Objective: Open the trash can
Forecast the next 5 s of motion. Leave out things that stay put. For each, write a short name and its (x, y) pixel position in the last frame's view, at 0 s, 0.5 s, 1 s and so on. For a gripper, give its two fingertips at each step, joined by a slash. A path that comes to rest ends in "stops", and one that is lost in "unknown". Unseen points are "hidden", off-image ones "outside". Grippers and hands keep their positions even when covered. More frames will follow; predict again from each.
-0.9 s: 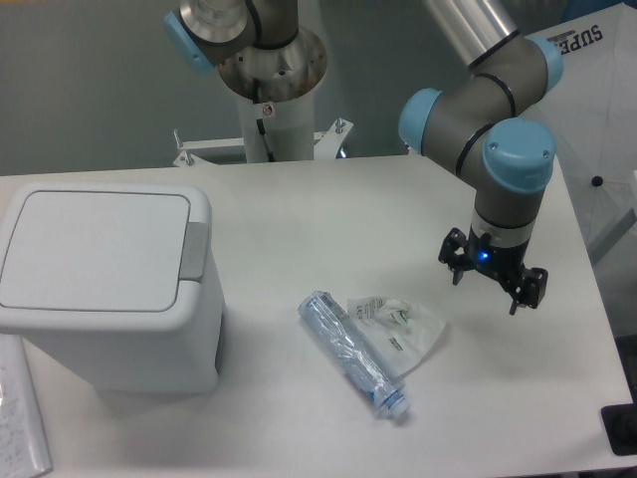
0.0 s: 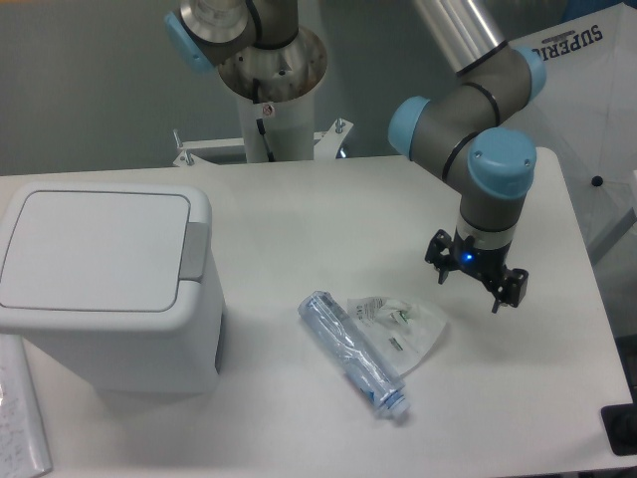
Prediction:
white trash can lid: (96, 250) (96, 250) (96, 250) (96, 250) (96, 250) (96, 250) (87, 241) (28, 218) (12, 219) stops
gripper: (495, 306)/(445, 280) (475, 322)/(424, 297) (421, 336)/(361, 319) (351, 312)/(280, 293) (278, 282)/(207, 255) (268, 283)/(199, 256) (265, 286)/(197, 260) (267, 286)/(197, 259) (355, 292)/(278, 268) (475, 332)/(401, 323) (509, 338)/(443, 333)

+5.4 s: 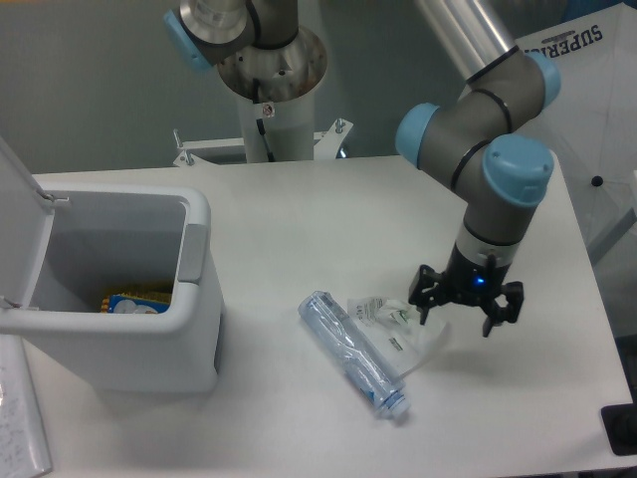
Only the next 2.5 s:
gripper: (485, 331)/(426, 320) (456, 299)/(405, 278) (424, 316)/(383, 284) (409, 326)/(375, 293) (417, 327)/(379, 293) (477, 316)/(427, 286)

